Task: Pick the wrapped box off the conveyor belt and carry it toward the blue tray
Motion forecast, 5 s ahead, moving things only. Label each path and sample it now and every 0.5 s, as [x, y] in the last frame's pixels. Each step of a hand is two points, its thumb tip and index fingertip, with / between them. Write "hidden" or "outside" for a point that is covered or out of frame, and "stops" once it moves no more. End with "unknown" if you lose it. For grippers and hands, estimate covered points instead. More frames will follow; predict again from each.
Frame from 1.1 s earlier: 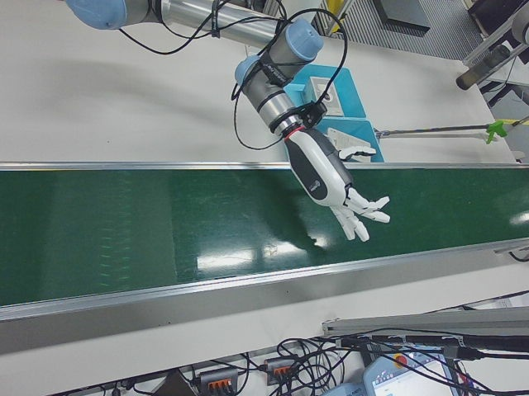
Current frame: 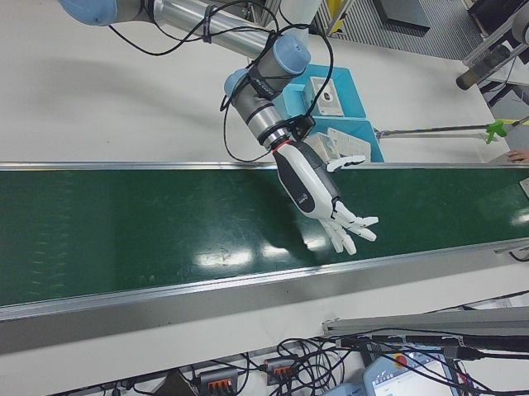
wrapped box: [527, 187] [524, 186] [519, 184] [513, 183] [506, 182] [495, 182] [483, 182] [467, 183] [449, 183] [428, 183] [407, 183]

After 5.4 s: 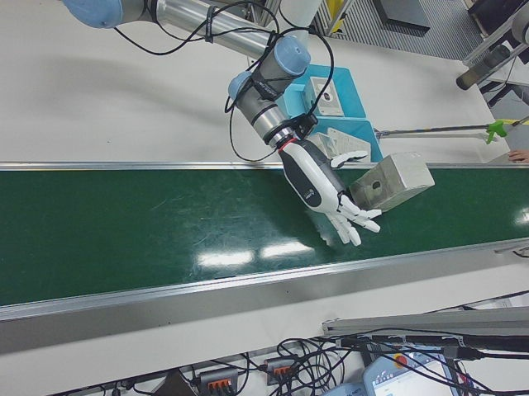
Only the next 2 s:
wrapped box: [392, 182] [380, 178] [376, 161] [383, 124] [388, 107]
white robot hand: [367, 153]/[381, 212] [359, 153]/[379, 203] [356, 141]/[381, 182] [360, 110]/[390, 142] [376, 87]/[398, 124]

